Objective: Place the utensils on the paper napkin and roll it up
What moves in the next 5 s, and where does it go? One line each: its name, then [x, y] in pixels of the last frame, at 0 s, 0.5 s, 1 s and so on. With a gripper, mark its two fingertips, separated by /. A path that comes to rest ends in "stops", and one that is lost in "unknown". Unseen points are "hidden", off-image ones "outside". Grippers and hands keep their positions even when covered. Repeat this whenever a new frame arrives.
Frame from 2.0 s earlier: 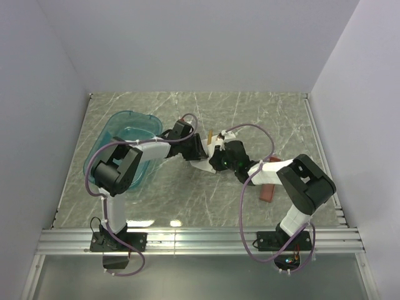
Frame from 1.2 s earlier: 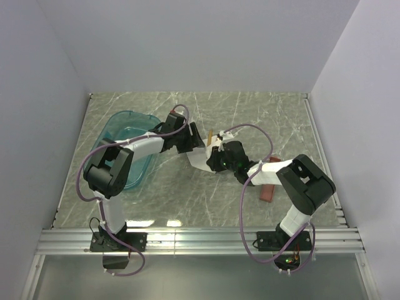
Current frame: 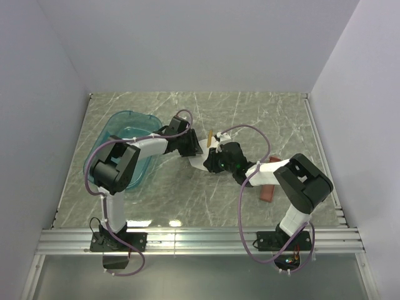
right gripper: [203, 164]/[209, 157] [204, 164]/[209, 157] [207, 167]/[212, 160] [209, 167]/[214, 160] [207, 136]/[211, 134] [206, 138]/[212, 139] [206, 141]/[212, 141] [208, 143]/[212, 142] [209, 142]/[213, 141] [209, 139]/[213, 139] [211, 137]/[214, 136]

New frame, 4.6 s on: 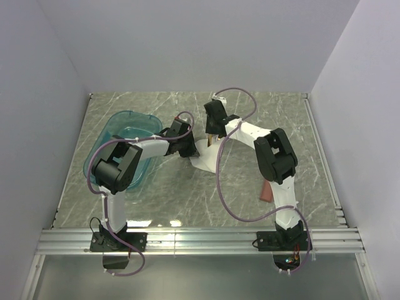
left gripper: [198, 156]/[200, 155] [199, 156]/[201, 154] [200, 155]/[202, 154] [201, 155]/[202, 154] [201, 154]/[203, 153] [201, 154]/[203, 153] [201, 154]/[203, 153] [201, 154]/[203, 153] [199, 158]/[201, 156] [200, 160]/[201, 158] [207, 156]/[209, 154]
right gripper: [209, 136]/[213, 136] [211, 137]/[215, 136] [214, 137]/[217, 137] [214, 136]/[218, 136] [214, 138]/[219, 138] [216, 138]/[222, 137] [216, 138]/[223, 137] [212, 150]/[219, 150] [211, 156]/[218, 156] [213, 159]/[219, 158] [212, 160]/[219, 159]

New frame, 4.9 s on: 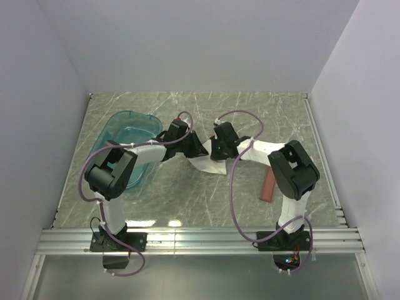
left gripper: [207, 156]/[209, 154] [207, 160]/[209, 158] [207, 164]/[209, 162] [208, 164]/[209, 162] [208, 163]/[210, 161] [208, 163]/[210, 161] [208, 163]/[210, 161] [208, 163]/[210, 161] [208, 163]/[210, 161] [205, 163]/[208, 161] [198, 165]/[204, 161]
right gripper: [212, 160]/[219, 159] [212, 158]/[219, 158] [212, 156]/[219, 156] [212, 157]/[219, 157] [211, 154]/[220, 154] [212, 144]/[222, 144] [213, 140]/[221, 140] [213, 142]/[221, 141] [212, 146]/[221, 146] [212, 159]/[220, 159] [210, 162]/[218, 161]

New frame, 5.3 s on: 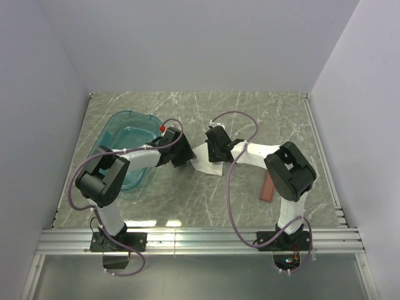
white paper napkin: [209, 159] [209, 159] [213, 159] [215, 159] stops
left gripper: [187, 165]/[197, 157] [190, 158]/[194, 155] [203, 157]/[205, 155] [206, 156]/[208, 154] [205, 156]/[207, 154] [206, 155]/[208, 153] [208, 153]/[210, 151] [211, 152]/[213, 150] [217, 153]/[219, 151] [222, 154]/[224, 152] [223, 156]/[225, 154]
right gripper: [210, 162]/[217, 161] [211, 162]/[218, 162] [211, 162]/[218, 162] [211, 163]/[218, 163] [213, 165]/[220, 165] [215, 161]/[221, 160] [217, 156]/[221, 154] [219, 157]/[224, 155] [221, 159]/[225, 155] [222, 161]/[227, 156] [222, 162]/[228, 161]

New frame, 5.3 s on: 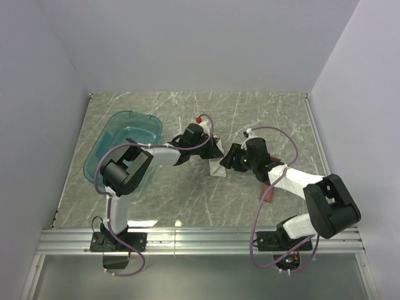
left gripper: [222, 157]/[224, 155] [223, 156]/[225, 154] [220, 153]/[224, 151] [210, 147]/[220, 144] [208, 157]/[218, 153] [211, 158]/[220, 155] [215, 155]/[225, 152] [216, 155]/[226, 152] [216, 156]/[226, 153] [216, 156]/[226, 153] [201, 153]/[211, 150]
right gripper: [220, 164]/[228, 167] [215, 165]/[223, 170] [220, 165]/[225, 169] [222, 166]/[226, 169] [224, 165]/[227, 169] [224, 165]/[228, 169] [226, 166]/[230, 170] [231, 161]/[233, 165] [231, 159]/[233, 163] [226, 163]/[228, 167] [218, 166]/[221, 169]

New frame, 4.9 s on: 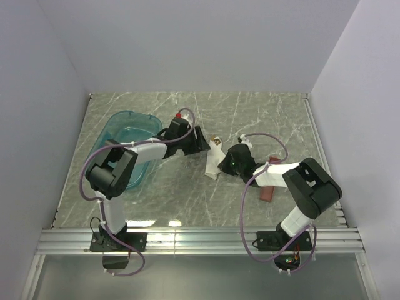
white paper napkin: [215, 160] [215, 160] [216, 161] [217, 162] [219, 163] [222, 164] stops
gold knife: [213, 154] [213, 154] [215, 155] [216, 156] [217, 157] [219, 159] [219, 159] hidden hidden hidden hidden
shiny gold spoon: [215, 156] [215, 156] [216, 157] [218, 158] [219, 159] [221, 161] [221, 162] hidden hidden hidden hidden
left gripper: [200, 152]/[211, 149] [207, 160]/[217, 158] [210, 163]/[214, 162] [210, 164]/[218, 163] [210, 164]/[221, 162] [211, 153]/[221, 150] [224, 134]/[235, 133] [222, 148]/[230, 147] stops
right gripper: [218, 166]/[221, 169] [218, 166]/[221, 169] [219, 166]/[222, 169] [221, 167]/[224, 171] [223, 169]/[226, 172] [227, 171]/[230, 175] [229, 173]/[231, 177] [228, 171]/[231, 175] [229, 164]/[234, 169] [228, 168]/[238, 178] [227, 165]/[236, 176]

